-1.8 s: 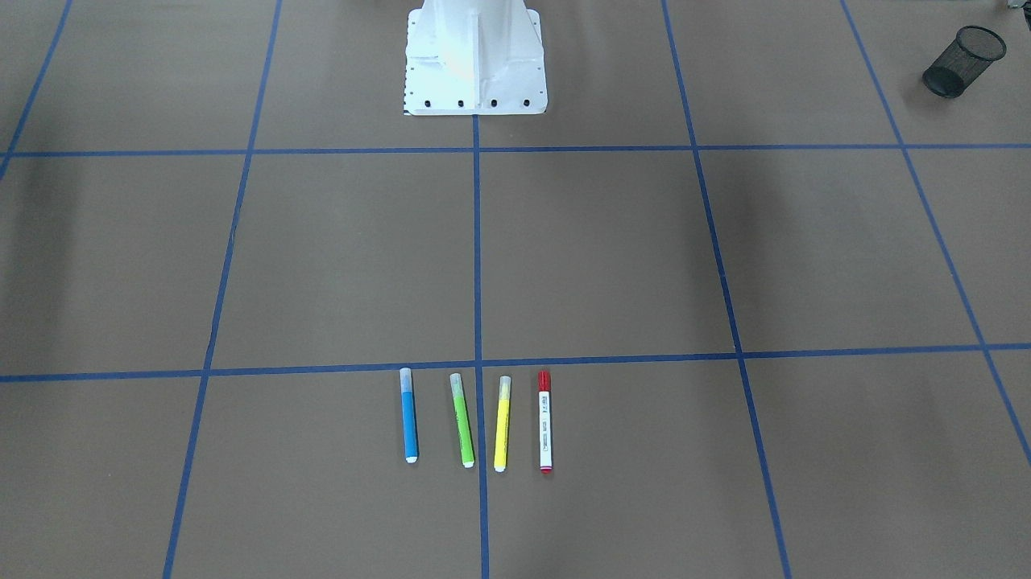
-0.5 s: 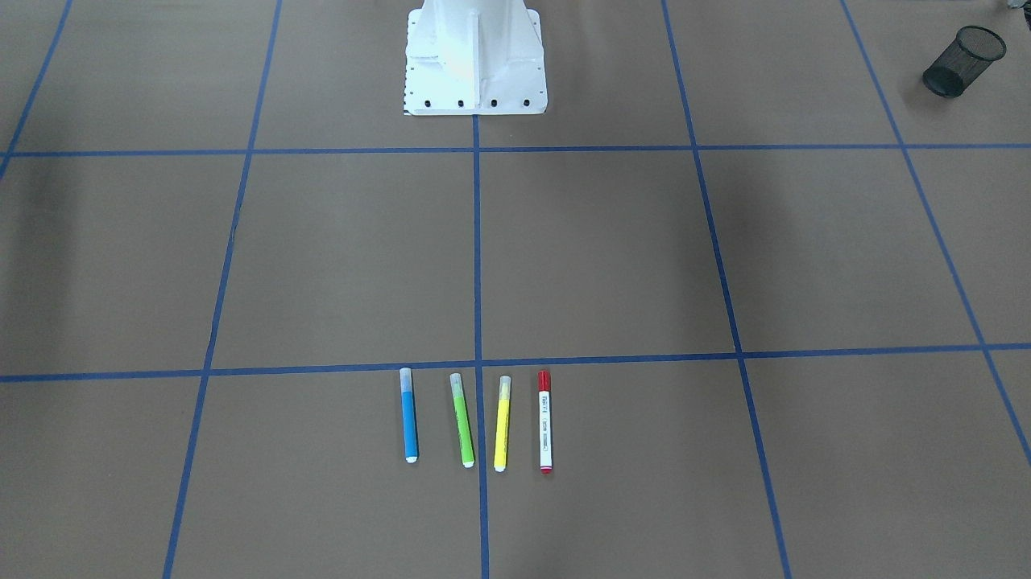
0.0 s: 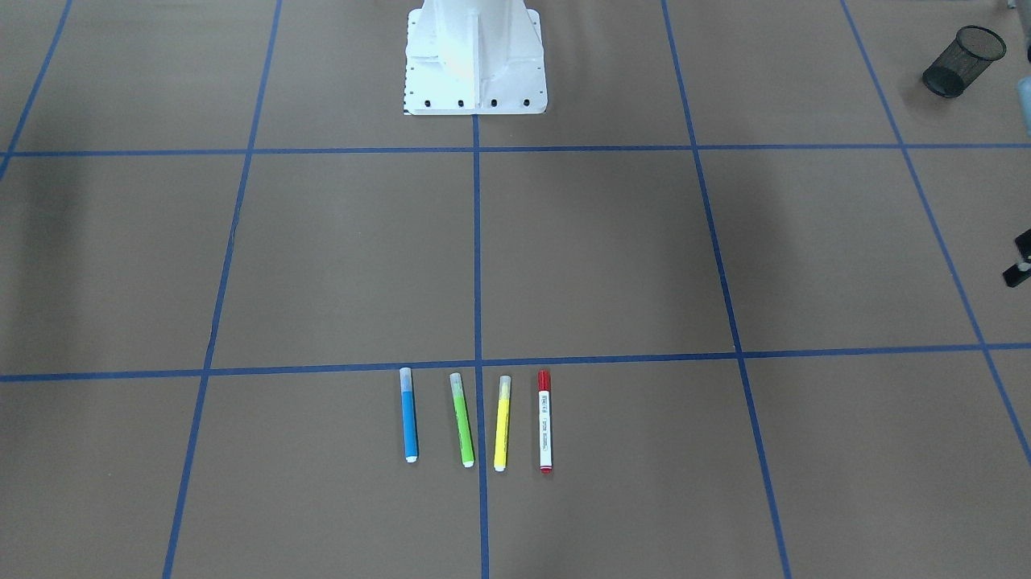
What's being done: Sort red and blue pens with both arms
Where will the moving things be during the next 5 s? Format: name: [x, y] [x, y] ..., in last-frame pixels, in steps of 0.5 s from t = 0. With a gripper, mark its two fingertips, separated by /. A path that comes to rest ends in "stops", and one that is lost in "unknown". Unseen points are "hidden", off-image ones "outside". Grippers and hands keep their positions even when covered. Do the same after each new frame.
red and white marker: [544, 423] [544, 423] [544, 423] [544, 423] [544, 423] [544, 423] [544, 423] [544, 423] [544, 423] [544, 423] [559, 401]
right gripper: outside outside [725, 330]/[751, 330] [669, 348]/[695, 348] [602, 369]/[628, 369] [543, 387]/[569, 387] [535, 386]/[560, 386] [534, 386]/[557, 386] [536, 386]/[554, 386] [538, 386]/[551, 386] [552, 363]/[565, 363]

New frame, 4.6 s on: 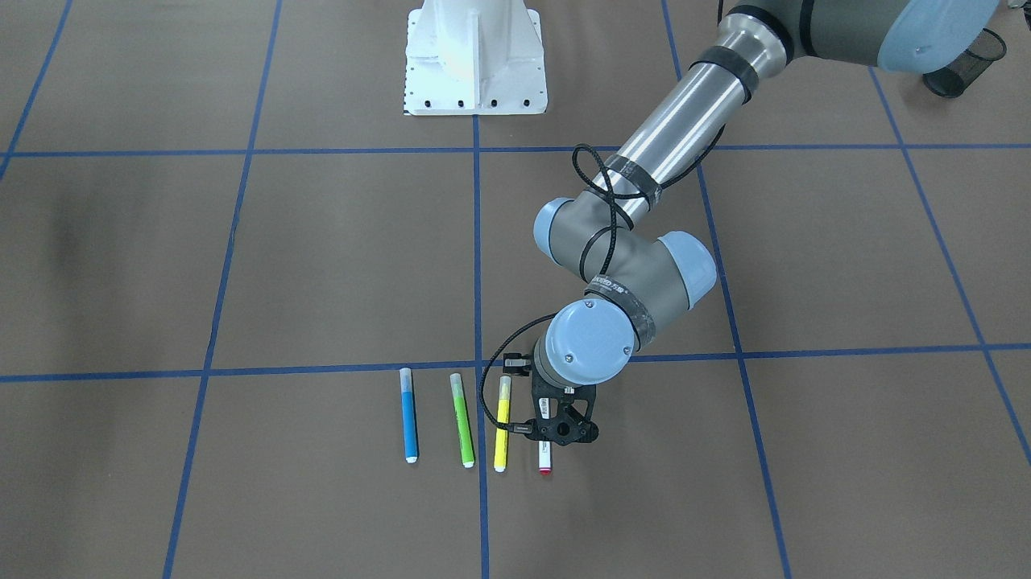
red and white marker: [544, 423] [562, 396] [580, 368] [634, 329] [773, 263] [911, 196] [1005, 151] hidden hidden hidden hidden
right gripper: [538, 386]/[551, 386] [555, 358]/[568, 358] [571, 330]/[586, 330] [622, 292]/[636, 292] [753, 231]/[766, 229] [884, 170]/[896, 166] [973, 129]/[984, 124] outside outside outside outside

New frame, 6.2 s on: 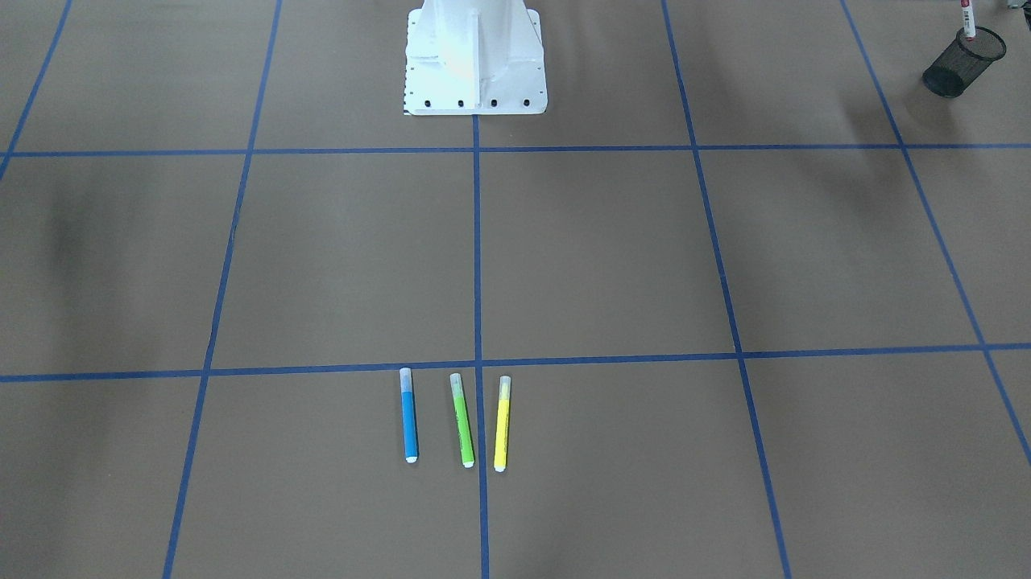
red and white marker: [967, 6] [983, 10] [988, 21] [973, 42] [965, 53] stops

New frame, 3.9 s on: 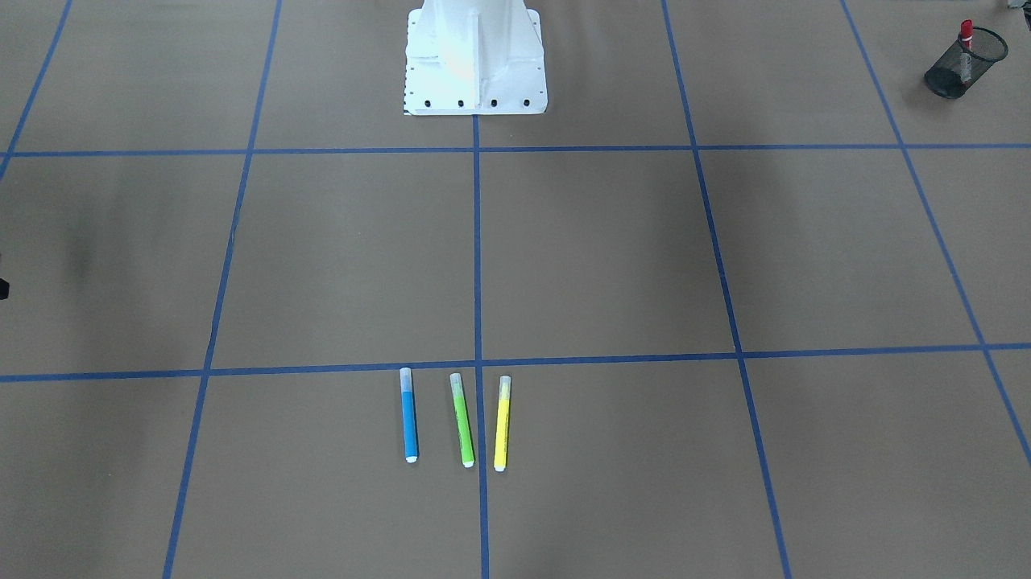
left gripper: outside outside [338, 354]/[366, 354] [355, 360]/[383, 360] [376, 368]/[404, 368] [397, 375]/[424, 375] [397, 376]/[424, 376] [394, 378]/[420, 378] stops

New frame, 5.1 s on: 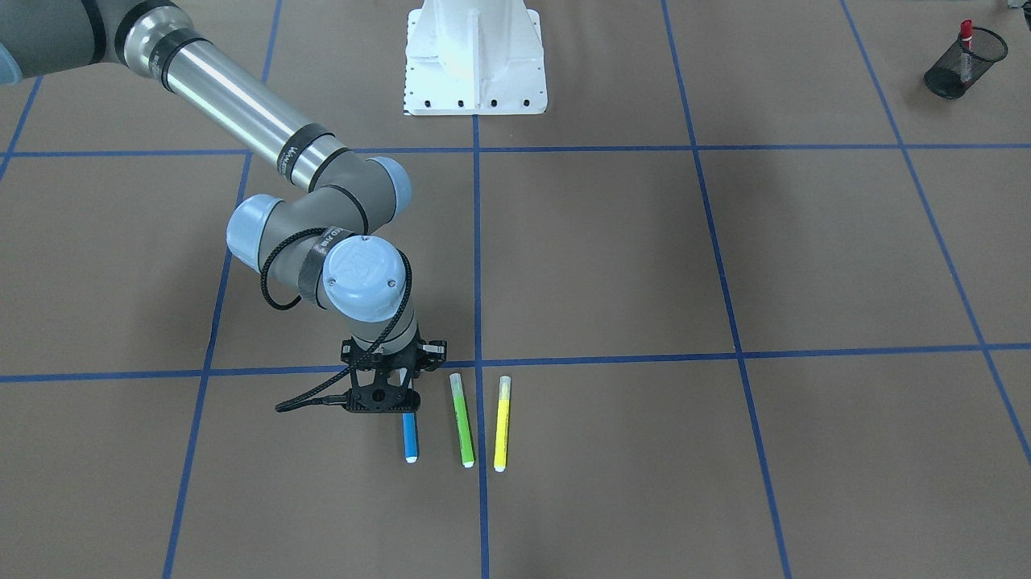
blue marker: [408, 415] [406, 416] [402, 417] [397, 417] [358, 400] [282, 365] [176, 327] [65, 288] hidden hidden hidden
left gripper: [390, 380]/[412, 380] [393, 380]/[409, 380] [394, 379]/[407, 379] [391, 377]/[404, 377] [354, 357]/[367, 357] [280, 319]/[295, 319] [174, 280]/[188, 280] [62, 241]/[77, 241] outside outside outside

